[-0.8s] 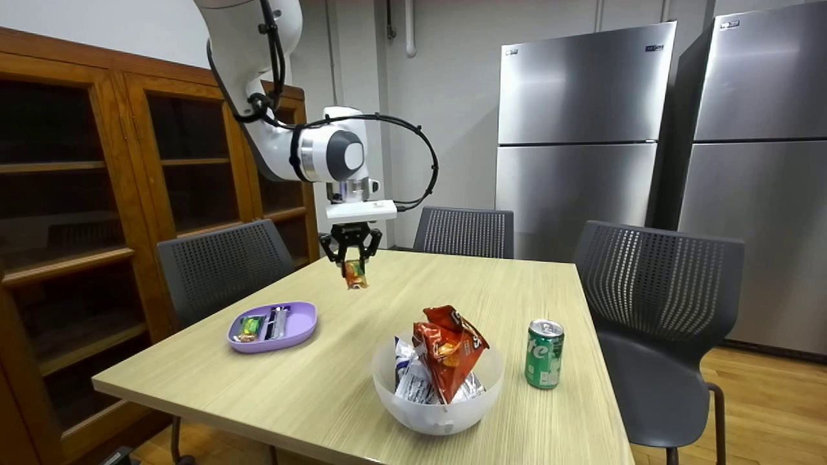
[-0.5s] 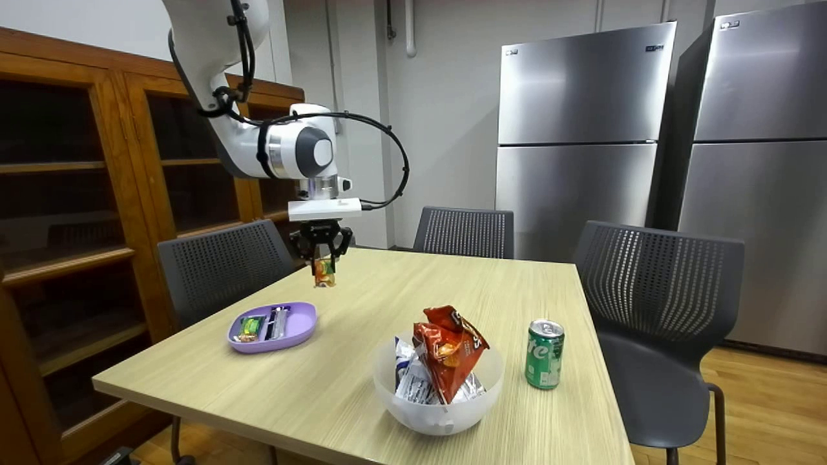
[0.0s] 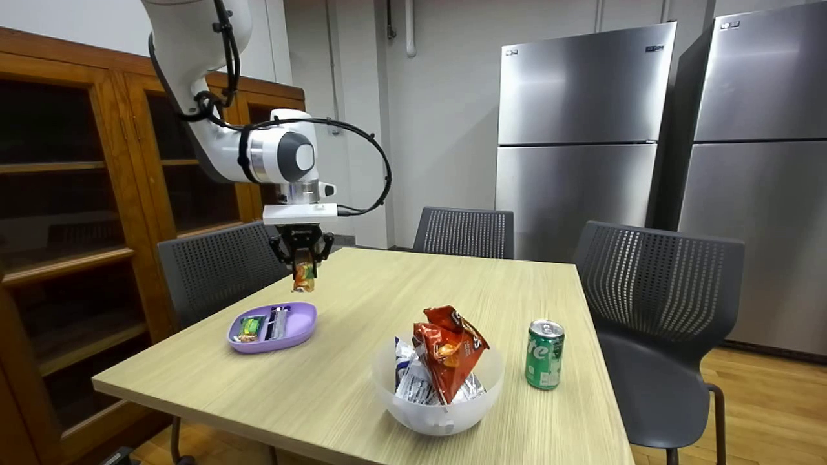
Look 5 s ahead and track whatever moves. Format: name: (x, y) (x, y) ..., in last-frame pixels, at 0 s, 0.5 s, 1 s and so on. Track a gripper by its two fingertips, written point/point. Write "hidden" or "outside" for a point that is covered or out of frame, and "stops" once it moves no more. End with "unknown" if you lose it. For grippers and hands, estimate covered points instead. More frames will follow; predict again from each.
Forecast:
orange and green snack bar: (304, 276) (302, 289) (298, 300) (296, 310) (297, 313) stops
gripper: (315, 276)/(298, 278) (314, 288)/(297, 290) (309, 299)/(291, 300) (308, 308)/(289, 310) (314, 283)/(277, 286) (321, 269)/(283, 273) (339, 271)/(299, 275) (354, 269)/(313, 272) stops

